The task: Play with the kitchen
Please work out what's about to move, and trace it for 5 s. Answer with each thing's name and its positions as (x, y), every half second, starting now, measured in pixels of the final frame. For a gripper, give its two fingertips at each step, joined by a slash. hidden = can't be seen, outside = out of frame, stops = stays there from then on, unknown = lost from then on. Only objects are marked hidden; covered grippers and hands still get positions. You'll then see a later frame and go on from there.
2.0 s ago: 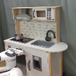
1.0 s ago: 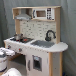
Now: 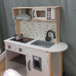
gripper: outside/(1, 49) outside outside outside outside outside outside outside outside outside outside

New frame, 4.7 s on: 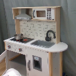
white oven door with window: (1, 66) (1, 66) (1, 66) (1, 66) (2, 66) (4, 66) (7, 66) (10, 66) (13, 66) (15, 65) (16, 65)
gripper: outside outside outside outside outside outside/(2, 66) (5, 60)/(7, 66) (8, 58)/(10, 65) (11, 57)/(13, 63) (13, 56)/(15, 62) (16, 54)/(18, 61)

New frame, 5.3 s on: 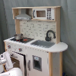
gripper: (13, 55)/(15, 61) (12, 55)/(14, 61) (18, 56)/(20, 62) (19, 55)/(21, 61) (16, 53)/(19, 59) (14, 53)/(17, 58) (14, 52)/(17, 56) (14, 50)/(18, 54) (15, 49)/(19, 53) (15, 49)/(19, 52) (16, 49)/(20, 51)

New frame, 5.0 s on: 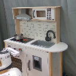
gripper: (16, 49)/(20, 51) (17, 49)/(22, 51) (18, 50)/(22, 51) (18, 50)/(23, 51) (21, 50)/(21, 50) stops

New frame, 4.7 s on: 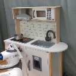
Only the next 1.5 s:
gripper: (21, 50)/(21, 50) (21, 50)/(21, 50) (20, 50)/(20, 50) (17, 48)/(20, 54)

